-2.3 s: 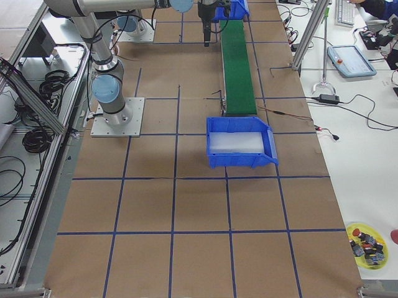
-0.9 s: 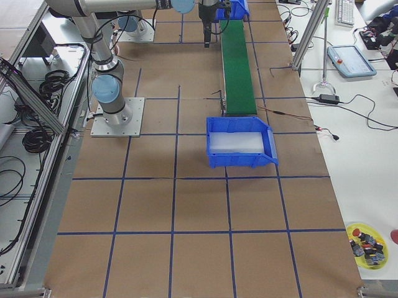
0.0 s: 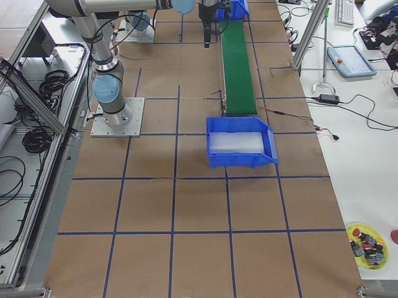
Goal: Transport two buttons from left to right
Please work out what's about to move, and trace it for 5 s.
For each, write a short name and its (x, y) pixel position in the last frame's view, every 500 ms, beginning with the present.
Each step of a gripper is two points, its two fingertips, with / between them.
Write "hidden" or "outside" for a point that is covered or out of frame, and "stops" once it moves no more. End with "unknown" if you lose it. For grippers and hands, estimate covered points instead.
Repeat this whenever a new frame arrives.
robot's left gripper: outside outside outside outside outside/(214, 5) (213, 2)/(214, 8) (213, 5)/(214, 10) (214, 5)/(214, 8) outside outside outside

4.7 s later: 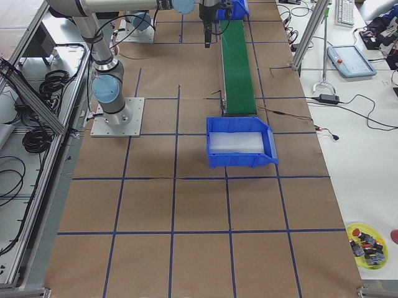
yellow-capped push button: hidden hidden (233, 22) (232, 26) (232, 30) (232, 34) (232, 36) (233, 38) (233, 41) (233, 43) (233, 45)
robot's left gripper: outside outside/(230, 2) (231, 19)/(231, 22) (230, 28)/(231, 31) (232, 25)/(233, 32) (235, 12)/(236, 20) (234, 1)/(236, 8) outside outside outside outside/(229, 4)

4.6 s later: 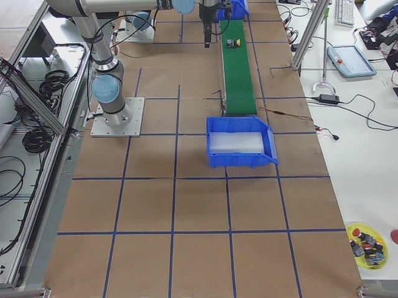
yellow-capped push button: (233, 43) (233, 46) (234, 48) (234, 50) (234, 53) (235, 55) (235, 58) (236, 60) (236, 63) (236, 66) (237, 68)
robot's left gripper: outside outside/(229, 5) (228, 4)/(228, 10) (229, 6)/(229, 10) (231, 1)/(231, 4) outside outside outside (239, 2)/(240, 5) (236, 10)/(236, 13) (235, 20)/(235, 23)
robot's right gripper: (207, 36)/(207, 48) (207, 36)/(207, 47) (207, 35)/(207, 47) (207, 35)/(207, 47) (207, 35)/(208, 47) (207, 35)/(208, 47) (207, 35)/(208, 47) (207, 35)/(207, 47) (213, 36)/(213, 47) (221, 44)/(222, 55) (228, 50)/(229, 62)

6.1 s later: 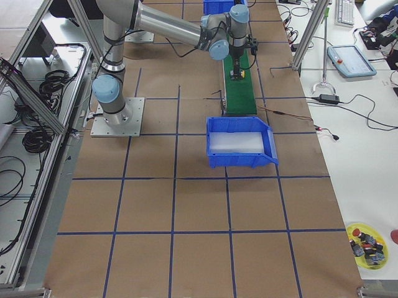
yellow-capped push button: (237, 74) (237, 77) (239, 80) (246, 84) (253, 87) (248, 101) (238, 120) (230, 135) (228, 139) (226, 142) (225, 144)
robot's left gripper: (235, 11)/(237, 19) outside/(229, 4) outside outside stops
robot's right gripper: (235, 65)/(235, 77) (242, 70)/(242, 82) (240, 75)/(240, 86) (236, 82)/(236, 87) (248, 84)/(248, 90) (252, 104)/(253, 111) (238, 122)/(239, 129) (227, 136)/(228, 143) (223, 143)/(224, 150) (222, 144)/(223, 151) (223, 139)/(226, 154)

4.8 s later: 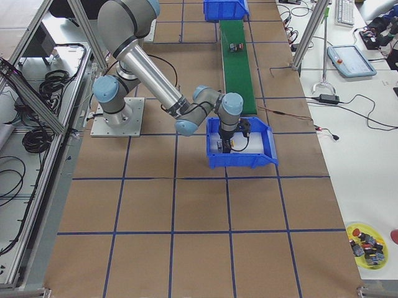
red-capped push button: (236, 47) (236, 49) (237, 52) (237, 54) (237, 56) (238, 58) (238, 61) (238, 63) (238, 65) (239, 68) (239, 71)
robot's right gripper: (223, 141)/(224, 153) (226, 137)/(229, 152) (232, 122)/(233, 138) (243, 85)/(243, 99) (237, 52)/(237, 63) (236, 49)/(237, 61) (236, 51)/(236, 63) (237, 57)/(238, 69) (241, 62)/(242, 74) stops

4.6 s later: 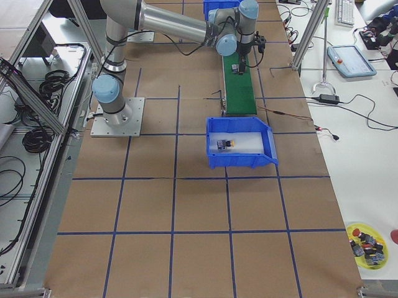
red-capped push button: (239, 68) (239, 71) (239, 74) (239, 76) (240, 80) (241, 83) (242, 89) (246, 99) (247, 114) (249, 129) (249, 140)
robot's right gripper: (240, 63)/(240, 75) (241, 64)/(241, 77) (243, 67)/(243, 80) (243, 71)/(243, 83) (242, 74)/(242, 87) (241, 82)/(241, 91) (243, 87)/(244, 92) (247, 97)/(248, 103) (248, 128)/(250, 134) (251, 139)/(252, 146) (249, 139)/(250, 146)

